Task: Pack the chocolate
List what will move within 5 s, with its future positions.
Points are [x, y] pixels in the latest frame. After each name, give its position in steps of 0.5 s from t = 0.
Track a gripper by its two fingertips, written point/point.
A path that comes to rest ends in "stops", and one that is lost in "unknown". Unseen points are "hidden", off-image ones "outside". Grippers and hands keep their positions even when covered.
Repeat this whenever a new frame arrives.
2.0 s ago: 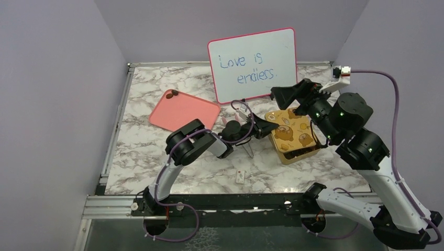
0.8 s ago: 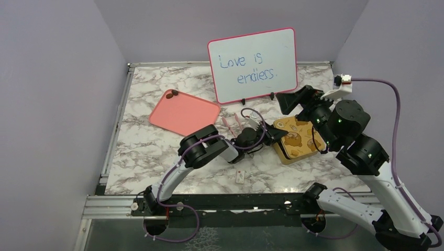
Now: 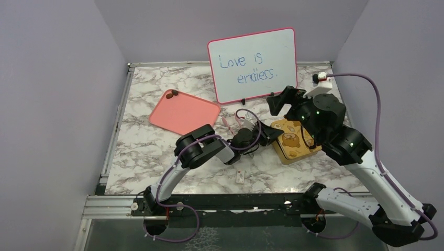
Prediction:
robot's left gripper: [281, 133]/[282, 130] [273, 133]/[275, 130] [256, 134]/[260, 129] [249, 128]/[256, 124] [263, 121]/[273, 120] [266, 131]/[276, 131] [265, 130]/[277, 130] [267, 130]/[275, 130] [261, 131]/[274, 131] [262, 130]/[275, 130] [266, 133]/[279, 134]
robot's right gripper: [269, 97]/[290, 99] [268, 99]/[290, 102] [261, 105]/[282, 109] [281, 101]/[298, 112] [290, 122]/[294, 126] [281, 134]/[281, 134] [280, 133]/[280, 133] [282, 138]/[282, 138] [276, 141]/[278, 142] [285, 113]/[301, 120] [298, 108]/[315, 115]

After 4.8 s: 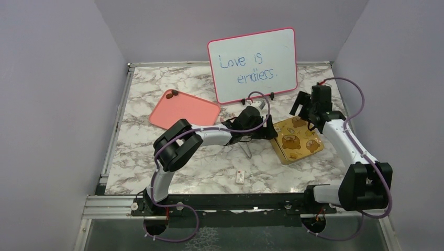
robot's left gripper: [264, 134]/[277, 135] [269, 135]/[282, 136] [270, 138]/[284, 139] [270, 139]/[281, 140] [270, 138]/[279, 139] [271, 141]/[274, 141] [271, 133]/[276, 133] [265, 117]/[273, 118] [229, 98]/[247, 98] [209, 116]/[227, 121] [198, 130]/[216, 138]
robot's right gripper: [293, 110]/[310, 117] [302, 112]/[319, 119] [296, 116]/[308, 122] [296, 117]/[306, 122] [297, 118]/[306, 123] [299, 121]/[305, 125] [303, 121]/[310, 126] [305, 117]/[309, 119] [290, 115]/[290, 115] [277, 121]/[277, 121] [296, 115]/[296, 115]

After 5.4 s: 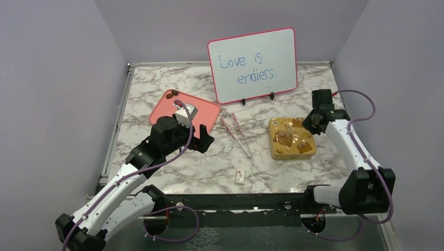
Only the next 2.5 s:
robot's left gripper: [196, 130]/[214, 138] [198, 132]/[215, 141] [197, 132]/[214, 141] [185, 130]/[205, 135] [182, 129]/[203, 133] [179, 117]/[200, 122]
robot's right gripper: [308, 128]/[308, 128] [308, 140]/[308, 140] [312, 141]/[312, 141] [305, 133]/[306, 134] [281, 129]/[297, 134] [280, 127]/[295, 127]

